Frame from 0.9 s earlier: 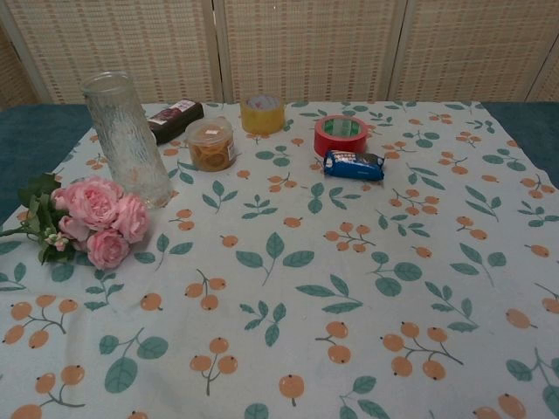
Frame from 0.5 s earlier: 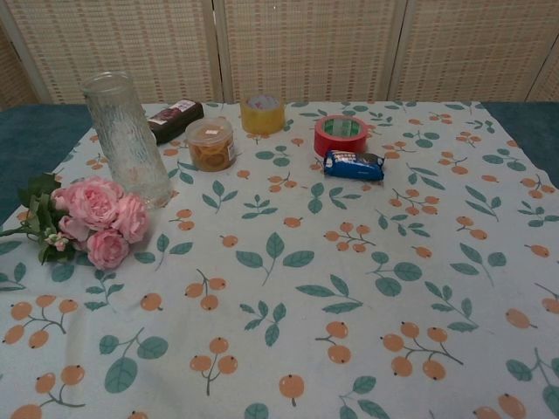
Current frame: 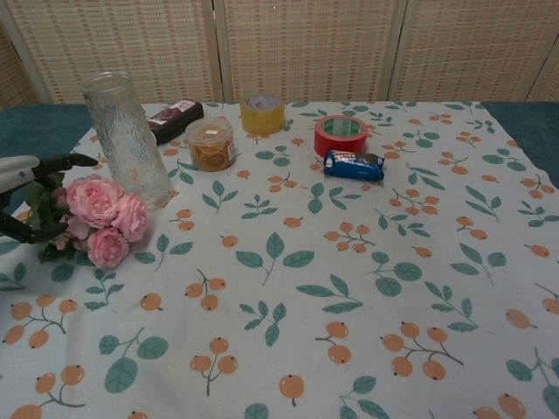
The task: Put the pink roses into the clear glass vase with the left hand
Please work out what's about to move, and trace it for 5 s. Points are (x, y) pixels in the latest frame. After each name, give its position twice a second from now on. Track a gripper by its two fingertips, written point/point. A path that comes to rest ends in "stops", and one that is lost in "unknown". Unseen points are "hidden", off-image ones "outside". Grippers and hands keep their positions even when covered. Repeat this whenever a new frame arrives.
pink rose bouquet: (80, 220) (80, 224) (63, 199) (13, 77) (34, 2) (90, 2) (101, 2) (81, 2) (84, 11) (94, 33) (76, 48)
left gripper: (97, 162)/(68, 226) (106, 185)/(84, 227) (87, 158)/(73, 185) outside outside outside outside outside outside (107, 31)/(103, 42) (105, 58)/(101, 72)

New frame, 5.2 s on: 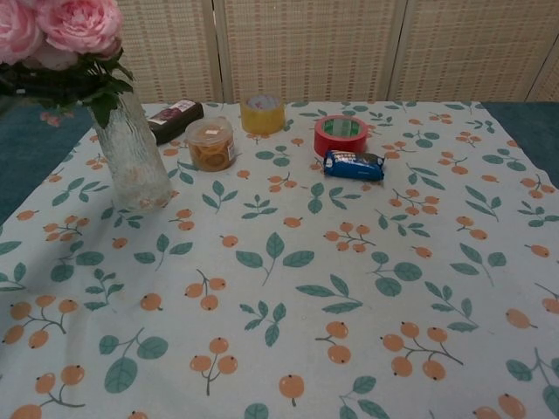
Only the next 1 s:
pink rose bouquet: (66, 52) (58, 61) (55, 59)
left gripper: (105, 70)/(100, 86) (82, 63)/(80, 104) outside

